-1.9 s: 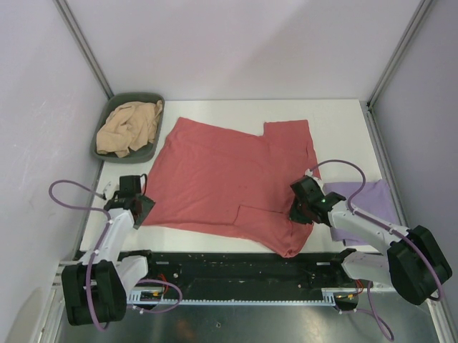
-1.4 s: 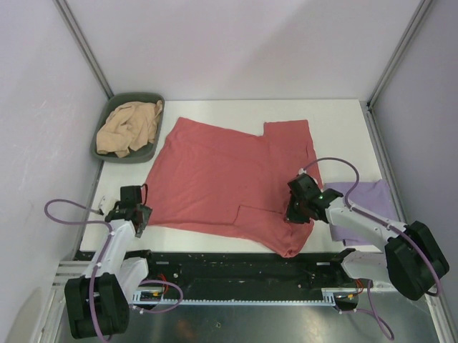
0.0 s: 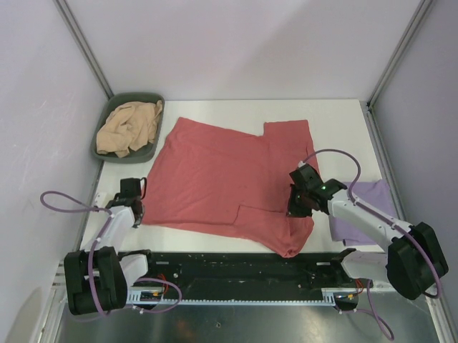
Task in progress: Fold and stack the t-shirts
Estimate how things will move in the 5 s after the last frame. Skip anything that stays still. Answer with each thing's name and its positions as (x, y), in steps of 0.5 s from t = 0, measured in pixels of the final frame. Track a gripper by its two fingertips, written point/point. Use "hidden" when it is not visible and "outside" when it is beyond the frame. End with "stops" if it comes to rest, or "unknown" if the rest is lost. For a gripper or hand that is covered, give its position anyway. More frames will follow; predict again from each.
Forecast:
red t-shirt: (235, 183) (235, 181) (236, 179) (236, 176) stops
robot's left gripper: (133, 221)/(133, 220) (131, 208)/(131, 208) (141, 184)/(141, 184) (151, 177)/(151, 177) (153, 175)/(153, 175) (153, 168)/(153, 168) (154, 171)/(154, 171) (154, 170)/(154, 170) (154, 171)/(162, 165) (158, 188)/(168, 180) (161, 191)/(171, 183)
robot's right gripper: (288, 215)/(288, 215) (294, 209)/(294, 209) (299, 203)/(299, 203) (301, 181)/(301, 181) (308, 180)/(308, 180) (308, 181)/(308, 181) (303, 173)/(303, 173) (299, 168)/(299, 168) (302, 172)/(306, 173) (300, 195)/(309, 198) (298, 224)/(304, 226)

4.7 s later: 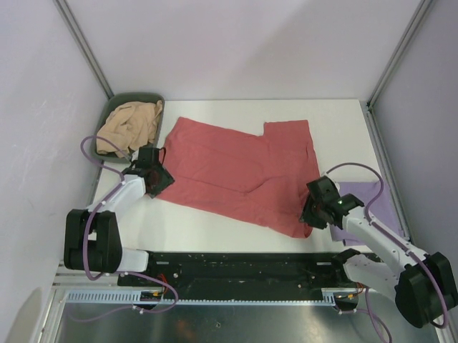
red t-shirt: (237, 174) (237, 174) (237, 174) (237, 174) (237, 174) (237, 174) (237, 175) (234, 181) (231, 188) stops
robot's left gripper: (160, 191)/(170, 183) (158, 194)/(167, 186) (148, 196)/(157, 187) (143, 196)/(149, 188) (140, 196)/(147, 188) (141, 200)/(148, 191) (142, 192)/(143, 192) (135, 204)/(135, 204) (130, 203)/(138, 193) (215, 180)/(226, 178) (251, 195)/(260, 196)
robot's right gripper: (300, 220)/(308, 223) (303, 225)/(303, 226) (303, 227)/(309, 230) (298, 235)/(306, 240) (303, 233)/(309, 239) (305, 236)/(307, 238) (306, 236)/(306, 236) (307, 248)/(307, 248) (305, 236)/(313, 245) (292, 202)/(301, 207) (288, 195)/(296, 199)

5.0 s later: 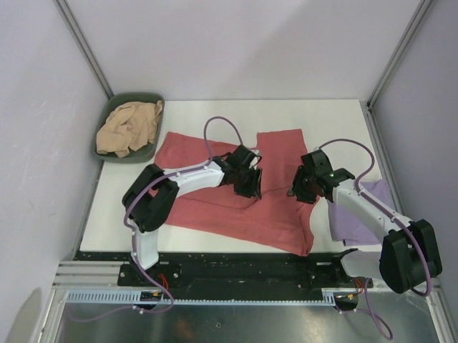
robot's left gripper: (252, 197)/(261, 198) (262, 210)/(271, 212) (264, 221)/(272, 226) (262, 220)/(270, 226) (261, 214)/(269, 219) (262, 211)/(270, 214) (264, 220)/(270, 223) (260, 228)/(265, 232) (260, 228)/(266, 232) (260, 228)/(266, 231) (262, 222)/(267, 225)
robot's right gripper: (288, 194)/(297, 198) (289, 194)/(297, 198) (289, 195)/(297, 199) (287, 198)/(296, 202) (291, 223)/(297, 225) (294, 229)/(297, 231) (302, 220)/(305, 221) (293, 206)/(300, 210) (291, 211)/(296, 213) (295, 216)/(298, 217) (299, 225)/(299, 225)

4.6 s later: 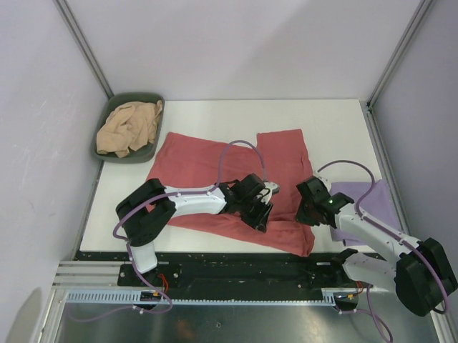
robot's left gripper: (261, 227)/(266, 231) (261, 216)/(268, 220) (263, 205)/(270, 208) (264, 211)/(270, 213) (266, 214)/(266, 214) (258, 198)/(258, 198) (253, 191)/(253, 191) (246, 191)/(246, 191) (229, 176)/(241, 176) (187, 126)/(196, 122) (176, 129)/(183, 125)
robot's right gripper: (297, 219)/(299, 220) (300, 226)/(300, 226) (299, 227)/(299, 227) (299, 227)/(299, 227) (299, 226)/(299, 226) (295, 203)/(295, 203) (297, 197)/(297, 197) (296, 189)/(296, 189) (297, 182)/(307, 185) (289, 171)/(298, 174) (290, 172)/(299, 175)

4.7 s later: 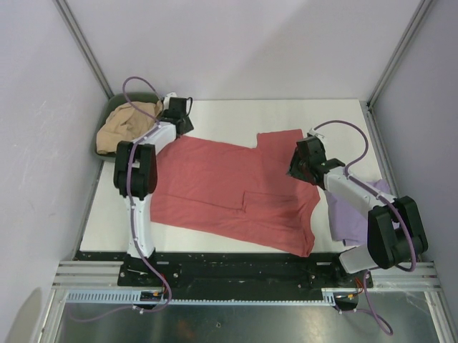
red t-shirt: (231, 188) (231, 188) (231, 188) (231, 188) (231, 188) (231, 188) (231, 188) (233, 184) (236, 179) (234, 185) (232, 189)
robot's left gripper: (180, 131)/(188, 127) (173, 128)/(180, 124) (167, 134)/(172, 130) (172, 132)/(172, 132) (173, 128)/(173, 128) (175, 133)/(175, 133) (176, 131)/(176, 131) (176, 125)/(176, 125) (175, 116)/(175, 116) (169, 134)/(169, 134) (161, 143)/(161, 143)
robot's right gripper: (289, 171)/(298, 174) (291, 172)/(299, 175) (290, 174)/(299, 177) (292, 172)/(300, 175) (302, 140)/(310, 145) (299, 132)/(307, 136) (300, 136)/(300, 136) (306, 128)/(306, 128) (309, 131)/(309, 131) (303, 151)/(303, 151) (306, 177)/(306, 177)

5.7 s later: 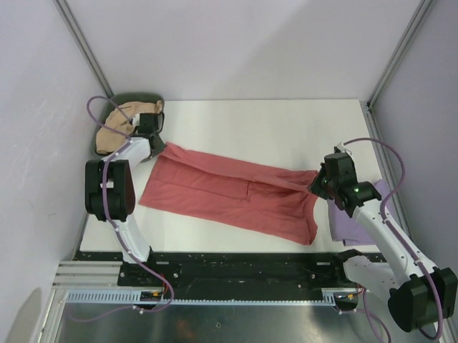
robot's left gripper: (156, 151)/(156, 151) (155, 163)/(155, 163) (152, 163)/(157, 159) (156, 166)/(159, 163) (157, 166)/(161, 164) (156, 166)/(156, 166) (156, 167)/(159, 165) (157, 165)/(157, 165) (156, 163)/(156, 163) (152, 169)/(157, 166) (155, 168)/(156, 167)
robot's right gripper: (310, 187)/(310, 187) (310, 197)/(310, 197) (308, 197)/(308, 197) stops

